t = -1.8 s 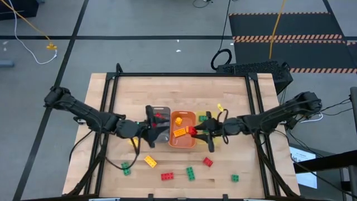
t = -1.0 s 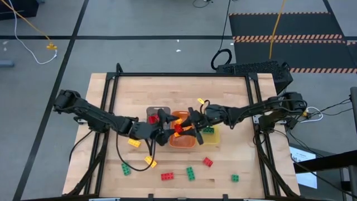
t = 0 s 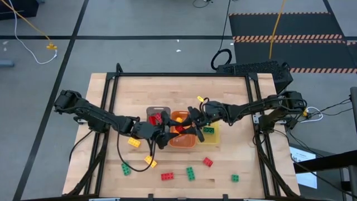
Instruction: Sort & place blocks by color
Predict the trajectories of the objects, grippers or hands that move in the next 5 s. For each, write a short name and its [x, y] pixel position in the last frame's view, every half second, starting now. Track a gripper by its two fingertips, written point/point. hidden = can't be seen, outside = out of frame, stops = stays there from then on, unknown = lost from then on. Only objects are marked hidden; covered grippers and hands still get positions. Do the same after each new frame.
red block: [180, 128] [180, 128] [180, 128] [169, 122] [161, 116] [164, 116] stops
long yellow block: [134, 142] [134, 142] [134, 142] [134, 142] [134, 142] [134, 142] hidden hidden hidden hidden [138, 149]
robot's left gripper: [182, 124]/[180, 134] [181, 126]/[180, 132] [179, 125]/[179, 128] [167, 119]/[167, 121] [153, 114]/[154, 118] [153, 118]/[155, 128] [137, 129]/[139, 140] [132, 135]/[132, 145] [133, 136]/[132, 146] [133, 139]/[133, 147] [132, 146]/[132, 151]

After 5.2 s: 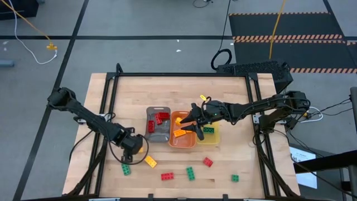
long yellow block: [138, 149] [155, 140] [172, 131] [177, 136] [179, 140] [179, 140] [179, 138] stops
robot's left gripper: [135, 147]/[134, 152] [153, 138]/[152, 144] [176, 126]/[176, 132] [180, 127]/[179, 137] [177, 149]/[174, 159] [178, 152]/[176, 160] [180, 145]/[179, 153] [174, 149]/[172, 157] [156, 154]/[152, 162] [154, 153]/[149, 165] [154, 156]/[148, 166]
robot's right gripper: [180, 129]/[180, 123] [181, 127]/[180, 122] [189, 131]/[187, 124] [191, 135]/[189, 128] stops

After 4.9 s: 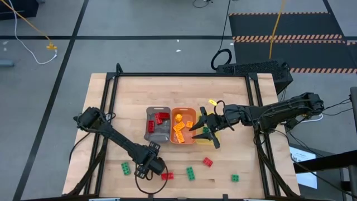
robot's left gripper: [154, 156]/[148, 167] [153, 158]/[150, 162] [169, 145]/[167, 150] [182, 125]/[180, 130] [185, 119]/[182, 131] [177, 133]/[175, 145] [175, 159]/[173, 171] [172, 169]/[173, 181] [169, 171]/[169, 182] [167, 171]/[167, 177] [164, 148]/[165, 154]
robot's right gripper: [192, 136]/[189, 130] [192, 136]/[189, 130] [193, 136]/[190, 129] [204, 142]/[201, 135] [205, 141]/[202, 134] [205, 142]/[201, 135] [207, 140]/[203, 134] [210, 155]/[206, 148] [212, 160]/[207, 154] stops

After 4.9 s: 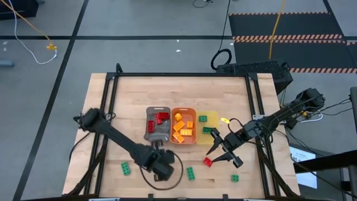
robot's left gripper: [166, 157]/[166, 163] [161, 127]/[162, 133] [157, 120]/[160, 130] [167, 132]/[169, 144] [186, 156]/[186, 169] [203, 148]/[203, 162] [205, 149]/[204, 158] [183, 126]/[181, 133] [157, 126]/[156, 132] [155, 135]/[154, 141] [154, 136]/[152, 142]
robot's right gripper: [211, 161]/[207, 155] [211, 161]/[207, 154] [212, 163]/[208, 157] [211, 161]/[206, 154] [213, 166]/[208, 159] [228, 168]/[223, 161] [216, 146]/[214, 138] [212, 144]/[211, 136] [198, 136]/[199, 130] [199, 154]/[200, 148] [231, 171]/[235, 166]

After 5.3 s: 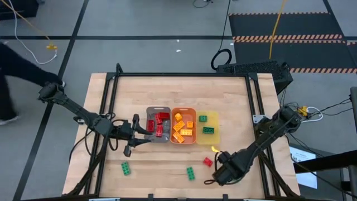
small green block: [235, 178] hidden hidden hidden hidden [208, 133] [202, 140] stops
robot's right gripper: [231, 175]/[236, 171] [231, 179]/[241, 174] [231, 180]/[240, 176] [233, 179]/[237, 177] [222, 168]/[226, 166] [205, 136]/[209, 134] [204, 136]/[211, 131] [202, 155]/[206, 149] [204, 171]/[207, 164] [206, 168]/[210, 162] [208, 169]/[212, 162]

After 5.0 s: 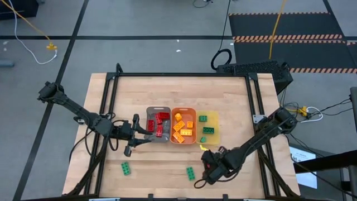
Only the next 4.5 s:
red block: [208, 162] [208, 162] hidden hidden hidden [195, 163] [177, 144] [165, 133] [162, 130] [165, 135]
robot's right gripper: [208, 169]/[212, 162] [212, 167]/[216, 160] [207, 165]/[210, 158] [208, 164]/[211, 157] [205, 166]/[208, 159] [199, 165]/[200, 161] [176, 148]/[177, 143] [163, 133]/[164, 128] [161, 132]/[163, 128] [160, 131]/[163, 124]

